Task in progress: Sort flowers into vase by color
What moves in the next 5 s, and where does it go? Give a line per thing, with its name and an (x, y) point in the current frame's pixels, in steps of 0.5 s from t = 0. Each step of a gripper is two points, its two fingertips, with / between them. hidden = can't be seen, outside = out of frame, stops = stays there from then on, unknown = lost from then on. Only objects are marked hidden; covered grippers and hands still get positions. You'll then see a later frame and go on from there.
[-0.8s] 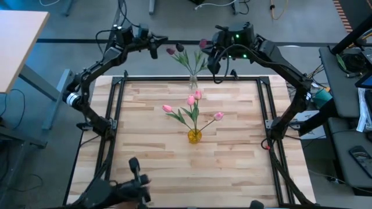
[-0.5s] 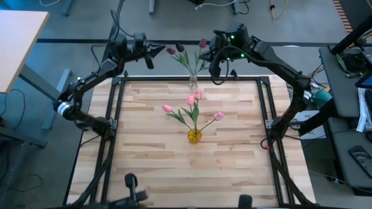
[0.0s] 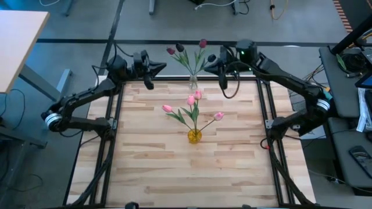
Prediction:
robot's left gripper: (166, 64)/(166, 64) (162, 81)/(162, 81) (161, 96)/(161, 96) (156, 104)/(156, 104) (151, 109)/(151, 109) (146, 107)/(146, 107) (145, 110)/(145, 110) stops
robot's right gripper: (204, 69)/(204, 69) (215, 82)/(215, 82) (219, 95)/(219, 95) (226, 100)/(226, 100) (231, 106)/(231, 106) (233, 107)/(233, 107) stops

